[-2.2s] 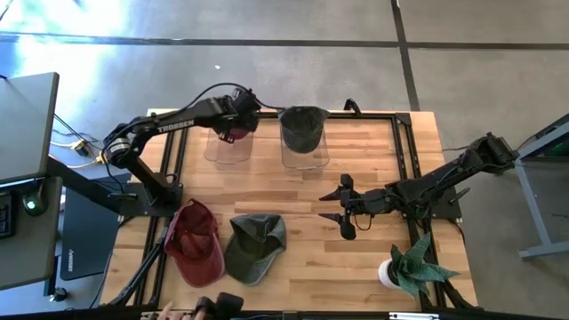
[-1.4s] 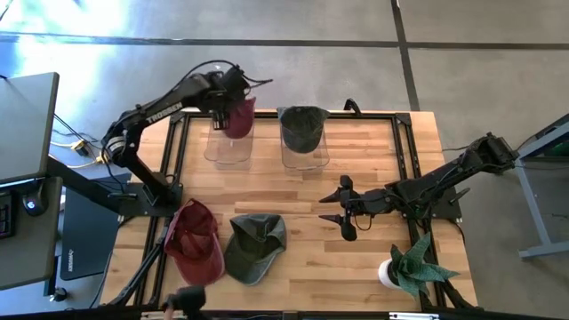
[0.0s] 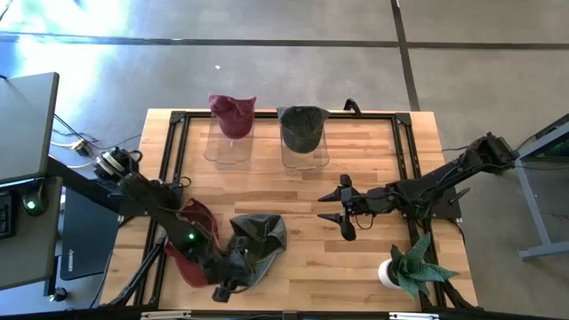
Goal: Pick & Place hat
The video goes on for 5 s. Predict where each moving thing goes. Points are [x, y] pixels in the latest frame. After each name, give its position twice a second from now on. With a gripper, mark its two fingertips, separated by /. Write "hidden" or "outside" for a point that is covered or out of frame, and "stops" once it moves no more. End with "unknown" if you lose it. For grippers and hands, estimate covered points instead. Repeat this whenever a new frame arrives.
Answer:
gray-green baseball cap: [255, 247] [255, 247] [250, 225] [267, 217] [258, 214] [272, 213] [284, 213] [288, 223] [292, 234] [291, 223] [290, 213]
robot's left gripper: [255, 274]/[250, 286] [267, 263]/[265, 280] [248, 245]/[250, 256] [247, 239]/[247, 239] [250, 234]/[250, 234] [246, 232]/[246, 232] [257, 235]/[257, 235] [258, 235]/[258, 235] [255, 241]/[255, 241] [259, 232]/[259, 232] [260, 222]/[260, 222]
robot's right gripper: [317, 215]/[317, 201] [318, 215]/[318, 202] [318, 216]/[318, 202] [320, 218]/[319, 204] [330, 224]/[331, 207] [318, 232]/[318, 215] [302, 228]/[303, 205] [295, 235]/[293, 220] [301, 255]/[298, 250] [300, 235]/[298, 213] [291, 238]/[289, 224]

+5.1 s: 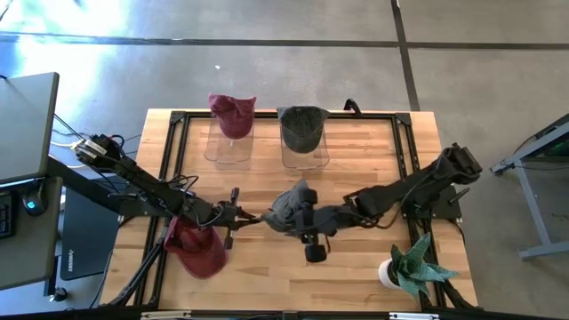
gray-green baseball cap: [290, 211] [292, 222] [293, 232] [293, 241] [293, 236] [293, 222] [291, 217] [294, 175] [298, 146] [302, 142] [302, 135]
robot's left gripper: [260, 222]/[260, 222] [256, 238]/[256, 238] [256, 238]/[256, 238] [257, 236]/[257, 236] [254, 244]/[254, 244] [259, 228]/[259, 228] [260, 225]/[260, 225] [257, 209]/[256, 222] [254, 210]/[253, 223] stops
robot's right gripper: [286, 234]/[285, 224] [283, 247]/[279, 241] [313, 242]/[310, 223] [309, 254]/[306, 242] [307, 265]/[302, 256] [307, 244]/[304, 224] [298, 234]/[298, 232] [296, 182]/[296, 181] [299, 134]/[299, 133] [300, 139]/[300, 138] [296, 122]/[295, 118]

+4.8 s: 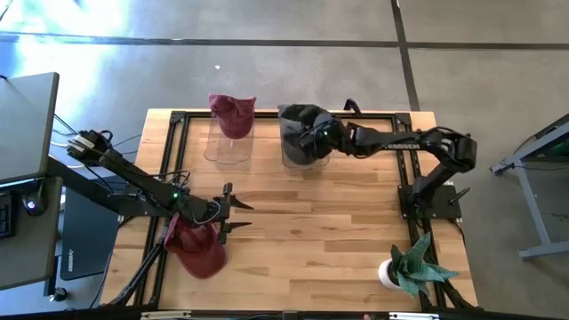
gray-green baseball cap: [302, 137] [301, 132] [301, 130] [302, 130] [302, 131] [300, 130] stops
robot's right gripper: [298, 129]/[297, 128] [294, 129]/[294, 118] [297, 133]/[301, 118] [304, 128]/[306, 123] [304, 129]/[312, 114] [296, 139]/[298, 133] [295, 131]/[295, 131] [294, 116]/[294, 107] [308, 155]/[309, 145] [321, 120]/[321, 119] [314, 117]/[314, 117]

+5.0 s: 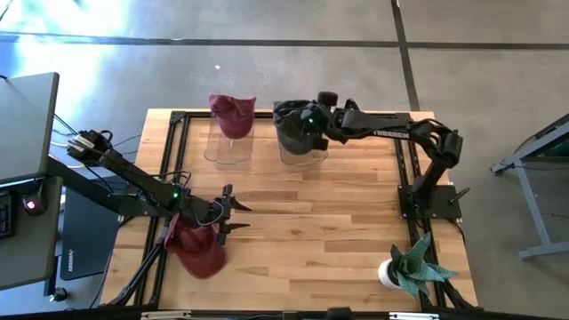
maroon baseball cap: [196, 242] [196, 239] [195, 237] [192, 241] [190, 244] [194, 245] [198, 246] [242, 234] [262, 218] [257, 225] [255, 223]
robot's left gripper: [252, 212]/[250, 225] [249, 211]/[249, 224] [240, 247]/[242, 256] [218, 232]/[230, 246] [204, 235]/[218, 248] [190, 245]/[206, 257] [186, 265]/[195, 272] [231, 252]/[232, 253] [243, 229]/[243, 229] [242, 237]/[242, 237] [237, 235]/[237, 235]
robot's right gripper: [314, 117]/[314, 117] [312, 152]/[317, 142] [304, 213]/[305, 204] [305, 215]/[306, 208] [306, 214]/[306, 209] [307, 214]/[307, 209] [307, 215]/[307, 209] [308, 216]/[308, 211] [307, 239]/[306, 234] [287, 228]/[287, 226] [285, 218]/[285, 218]

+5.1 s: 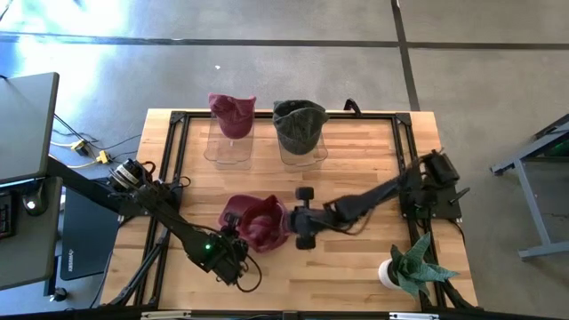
maroon baseball cap: [255, 222] [265, 215] [272, 212] [274, 212] [274, 212] [272, 223] [268, 229] [268, 233] [267, 237] [264, 240] [262, 236]
robot's left gripper: [238, 234]/[238, 234] [246, 231]/[246, 231] [248, 225]/[248, 225] [249, 231]/[249, 231] [249, 232]/[249, 232] [242, 233]/[242, 233] [245, 237]/[245, 237] [249, 236]/[249, 236] [248, 248]/[248, 248] [244, 239]/[244, 240] [231, 207]/[228, 216]
robot's right gripper: [287, 216]/[287, 216] [310, 243]/[309, 232] [295, 234]/[296, 220] [288, 231]/[286, 216] [279, 215]/[280, 206] [289, 233]/[289, 231] [302, 253]/[301, 251] [295, 252]/[293, 243] [273, 258]/[272, 257] [274, 242]/[274, 242] [283, 249]/[283, 249]

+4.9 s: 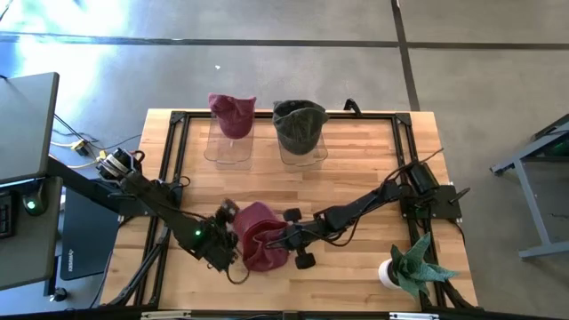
maroon baseball cap: [261, 236] [263, 236] [262, 235] [261, 235] [248, 226] [241, 221] [241, 221] [244, 233] [251, 265] [265, 205] [269, 232]
robot's left gripper: [232, 215]/[227, 223] [263, 271]/[262, 273] [231, 255]/[231, 255] [255, 255]/[255, 255] [231, 233]/[231, 233] [251, 252]/[250, 255] [250, 243]/[248, 254] [251, 252]/[251, 253] [242, 256]/[242, 257] [257, 221]/[257, 221] [258, 259]/[256, 261]
robot's right gripper: [282, 245]/[282, 245] [283, 248]/[283, 248] [293, 253]/[293, 253] [281, 258]/[281, 258] [287, 242]/[287, 242] [287, 248]/[287, 248] [289, 248]/[289, 248] [290, 250]/[290, 250] stops

